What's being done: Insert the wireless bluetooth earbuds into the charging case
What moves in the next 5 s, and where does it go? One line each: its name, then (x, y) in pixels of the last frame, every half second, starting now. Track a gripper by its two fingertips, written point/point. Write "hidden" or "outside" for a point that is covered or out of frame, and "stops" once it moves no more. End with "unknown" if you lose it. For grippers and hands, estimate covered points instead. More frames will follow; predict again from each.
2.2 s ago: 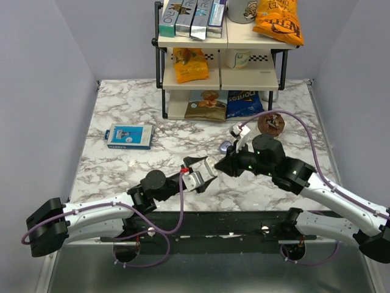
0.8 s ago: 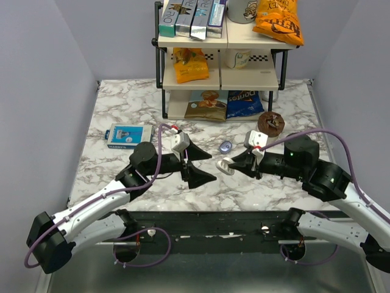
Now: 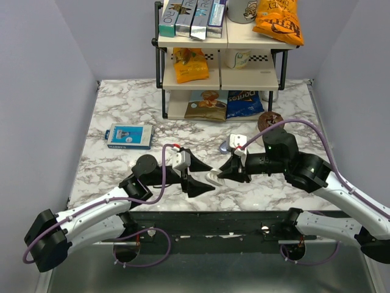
white charging case: (214, 178) (213, 177) (212, 177) (211, 178) (211, 178) (210, 177) (209, 176) (200, 170) (180, 157) (174, 156) (169, 157)
robot's left gripper: (214, 170)/(216, 187) (218, 175)/(218, 190) (219, 178)/(219, 190) (220, 180)/(220, 187) (220, 181)/(220, 186) (218, 177)/(219, 183) (216, 177)/(217, 183) (211, 171)/(213, 177) (185, 156)/(189, 160) (176, 157)/(181, 159) (174, 157)/(178, 160)
robot's right gripper: (218, 175)/(218, 171) (217, 174)/(217, 171) (216, 174)/(216, 170) (216, 175)/(216, 172) (215, 178)/(216, 168) (216, 171)/(220, 158) (215, 169)/(220, 156) (219, 171)/(223, 157) (211, 176)/(216, 171) (190, 174)/(196, 168) (187, 175)/(194, 171)

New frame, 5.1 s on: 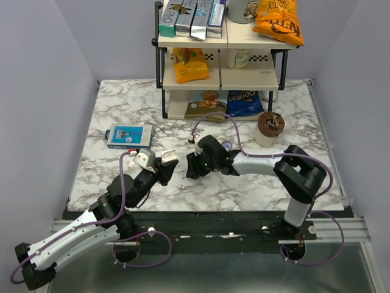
robot's right gripper: (187, 175)/(194, 171) (184, 172)/(190, 170) (183, 174)/(188, 172) (182, 175)/(187, 174) (185, 176)/(187, 176) (193, 175)/(193, 175) (205, 161)/(208, 160) (194, 175)/(199, 172) (187, 173)/(193, 171) (187, 176)/(192, 174) (189, 177)/(190, 176)

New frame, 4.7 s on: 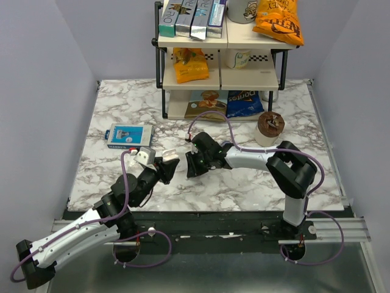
white charging case: (169, 156) (169, 156) (172, 155) (187, 154) (210, 151) (214, 151) stops
white earbud: (187, 178) (190, 179) (203, 164) (218, 149) (222, 150) (217, 152) stops
robot's left gripper: (175, 156)/(179, 158) (175, 156)/(179, 158) (176, 156)/(181, 158) (192, 152)/(196, 155) (215, 150)/(218, 154) (221, 150)/(223, 155) stops
robot's right gripper: (188, 177)/(191, 175) (191, 177)/(192, 177) (206, 162)/(207, 161) (221, 146)/(222, 146) (225, 147)/(226, 146) (219, 150)/(220, 150) (216, 150)/(217, 150) stops

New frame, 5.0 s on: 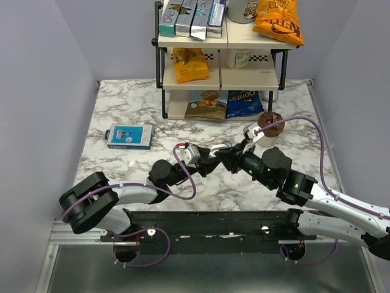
white charging case: (217, 151) (216, 150) (184, 144) (164, 147) (163, 149) (161, 150) (161, 150) (162, 150) (162, 150) (162, 150) (167, 149)
white earbud: (215, 153) (214, 151) (182, 147) (162, 150) (161, 151) (160, 152) (160, 152) (160, 153) (160, 153) (160, 153) (165, 151)
white earbud: (180, 187) (180, 187) (180, 187) (180, 187) (180, 187) (180, 187) (180, 187) (180, 187) (180, 188) (182, 188) (196, 177)
robot's left gripper: (223, 150)/(226, 155) (221, 149)/(224, 154) (193, 142)/(197, 146) (170, 144)/(175, 148) (168, 146)/(173, 150) stops
robot's right gripper: (216, 152)/(219, 150) (225, 150)/(232, 146) (221, 158)/(228, 154) (194, 187)/(198, 182) (183, 185)/(186, 182) (181, 182)/(185, 180) (182, 185)/(186, 182) (180, 186)/(184, 184) (181, 188)/(182, 187) (182, 187)/(182, 187) (198, 169)/(198, 169)

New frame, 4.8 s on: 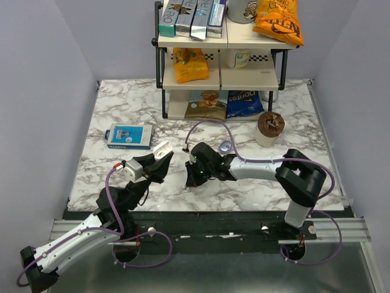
white charging case: (162, 150) (175, 147) (192, 143) (216, 152) (217, 158) (217, 160) (217, 161) (217, 160) (216, 158) stops
white earbud: (160, 153) (173, 150) (190, 145) (211, 153) (212, 158) (213, 160) (213, 161) (213, 160) (212, 159) stops
white earbud: (185, 187) (212, 162) (236, 145) (233, 157) (228, 163) (224, 164) (223, 164) (222, 163) (221, 161) stops
robot's left gripper: (168, 148)/(173, 151) (175, 147)/(179, 150) (198, 142)/(201, 146) (222, 154)/(223, 159) (223, 162)/(223, 167) (224, 163)/(223, 169) (225, 165)/(224, 170) (224, 164)/(223, 169) (224, 161)/(224, 167) (223, 159)/(223, 165) (222, 158)/(222, 164)
robot's right gripper: (188, 184)/(188, 184) (213, 145)/(213, 145) (239, 146)/(239, 146) (237, 156)/(237, 156) (231, 163)/(231, 163) (227, 162)/(227, 162) (226, 162)/(226, 162) (225, 162)/(225, 162) (224, 159)/(224, 159) stops

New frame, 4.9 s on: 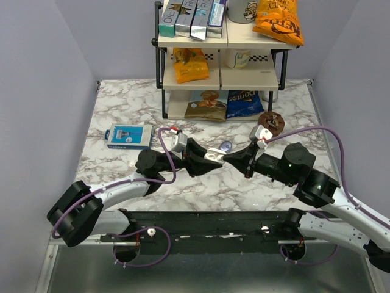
white charging case: (215, 156) (215, 156) (214, 157) (214, 155) (216, 162) (218, 167) (217, 167) (217, 166) hidden hidden hidden
white earbud: (211, 156) (211, 157) (210, 157) (210, 156) (212, 163) (214, 168) (214, 168) hidden hidden hidden hidden
white earbud: (220, 158) (219, 158) (219, 159) (218, 158) (220, 165) (222, 170) (221, 170) hidden hidden hidden hidden
robot's left gripper: (223, 158)/(223, 164) (222, 158)/(222, 163) (221, 159)/(222, 164) (221, 157)/(221, 162) (224, 164)/(224, 169) (225, 170)/(225, 176) (225, 167)/(225, 173) (225, 165)/(225, 171) (214, 140)/(218, 142) (206, 154)/(210, 153) (206, 151)/(211, 150)
robot's right gripper: (223, 157)/(223, 157) (224, 156)/(224, 156) (224, 157)/(224, 157) (223, 164)/(229, 156) (227, 146)/(235, 139) (222, 151)/(229, 145) (219, 158)/(225, 151) (223, 155)/(230, 148) (235, 151)/(245, 146) (232, 155)/(242, 151) (232, 156)/(242, 151)

